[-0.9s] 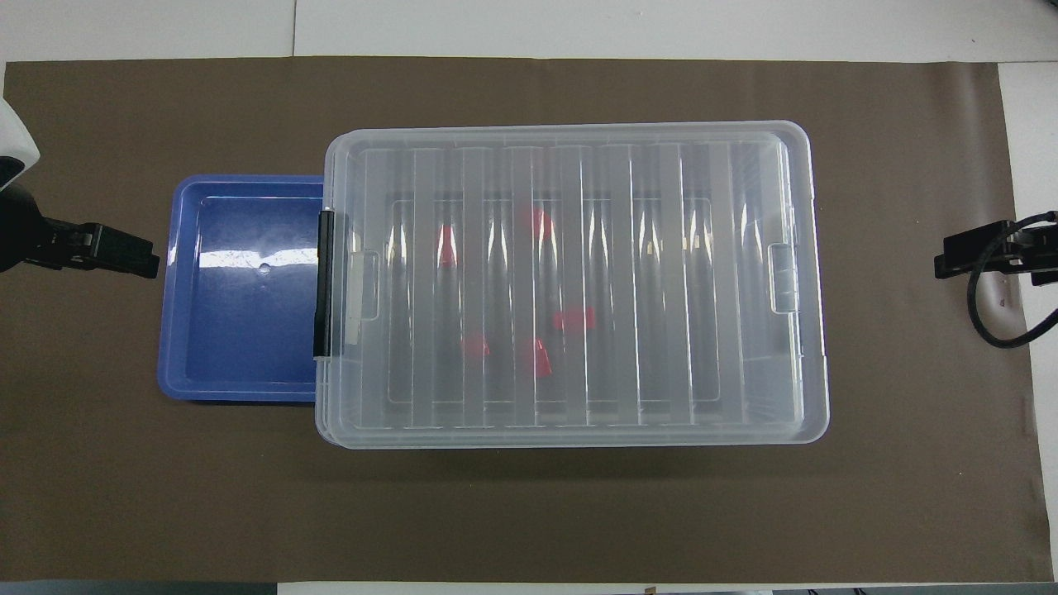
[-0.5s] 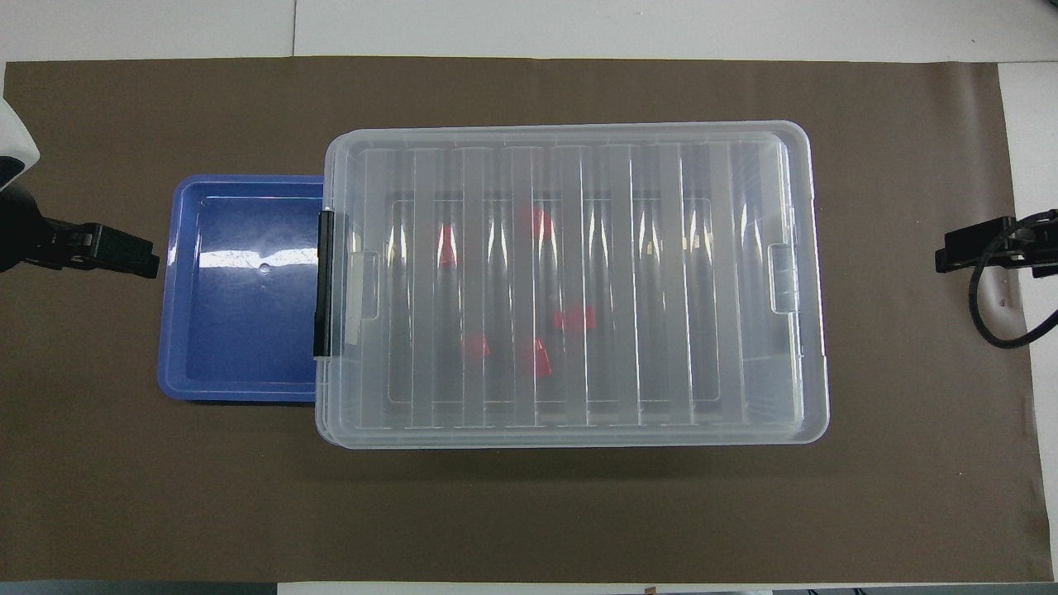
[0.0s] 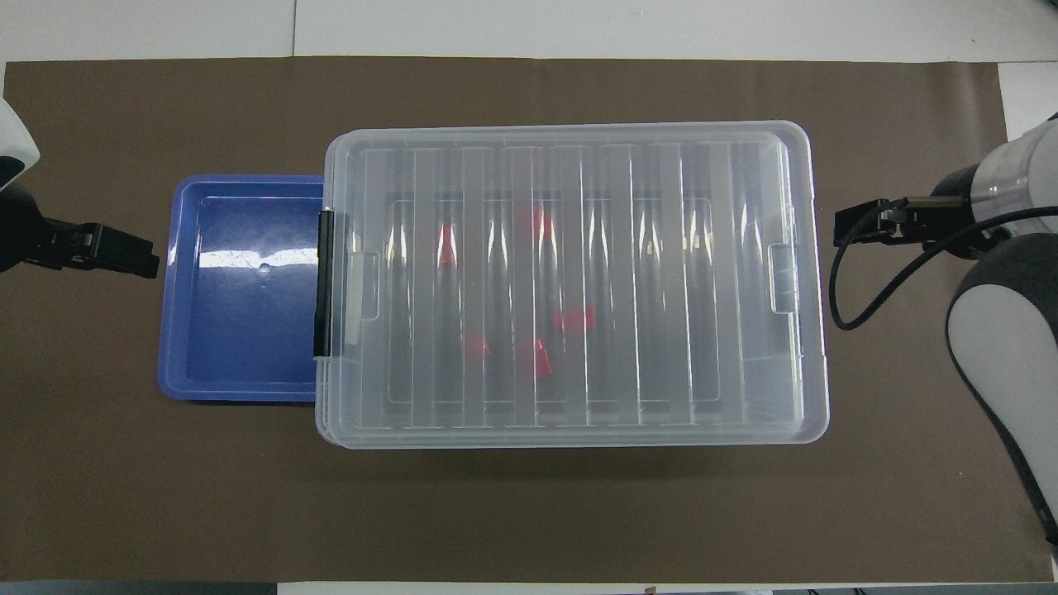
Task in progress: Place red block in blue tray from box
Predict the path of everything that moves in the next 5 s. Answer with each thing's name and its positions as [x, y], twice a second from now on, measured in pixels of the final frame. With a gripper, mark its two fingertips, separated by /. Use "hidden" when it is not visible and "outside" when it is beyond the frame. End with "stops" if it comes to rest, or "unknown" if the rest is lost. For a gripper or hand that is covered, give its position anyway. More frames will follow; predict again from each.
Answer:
clear plastic lid: [574, 284] [574, 284] [574, 284] [584, 284] [634, 284] [687, 286] [727, 287] [757, 288] stops
robot's left gripper: [144, 263]/[57, 257] [144, 263]/[56, 257] [144, 263]/[56, 257] [144, 263]/[56, 257] [144, 263]/[56, 257] [144, 263]/[56, 257] [144, 263]/[56, 257] [167, 259]/[80, 249] [348, 264]/[268, 256] [456, 254]/[390, 254] [469, 251]/[410, 252]
robot's right gripper: [919, 238]/[839, 234] [871, 237]/[797, 233] [853, 251]/[784, 248] [870, 259]/[802, 256] [923, 256]/[856, 259] [979, 257]/[911, 263] [1029, 256]/[961, 265] outside/[990, 270] outside/[1016, 269] outside/[1026, 260] [1036, 228]/[957, 241]

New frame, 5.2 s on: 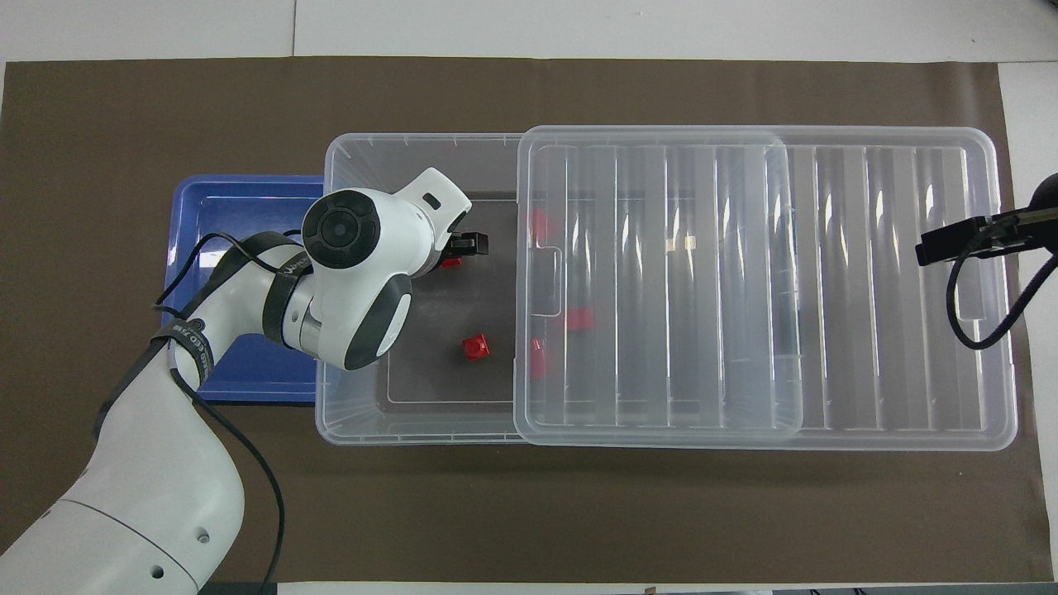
clear plastic lid: [762, 288] [762, 288] [762, 288] [762, 288] [762, 288] [757, 287] [704, 283] [632, 283] [596, 284] [581, 284] [579, 284]
red block: [446, 246] [449, 248] [430, 246] [325, 256] [245, 255] [248, 259] [258, 265] stops
robot's left gripper: [469, 241]/[415, 244] [456, 238]/[432, 241] [439, 235]/[417, 239] [342, 246]/[315, 250] [254, 249]/[229, 248] [256, 252]/[235, 251] [268, 258]/[239, 257] [268, 249]/[209, 246] [234, 231]/[164, 225] [184, 226]/[101, 217] [170, 242]/[85, 233]
robot's right gripper: [1011, 241]/[927, 252] [980, 258]/[894, 263] [978, 260]/[892, 265] [988, 247]/[945, 252] [1040, 257]/[1039, 257] [1010, 259]/[1010, 259] [947, 245]/[946, 246] [874, 240]/[873, 240] [843, 240]/[843, 240] [826, 242]/[826, 242] [834, 243]/[833, 243]

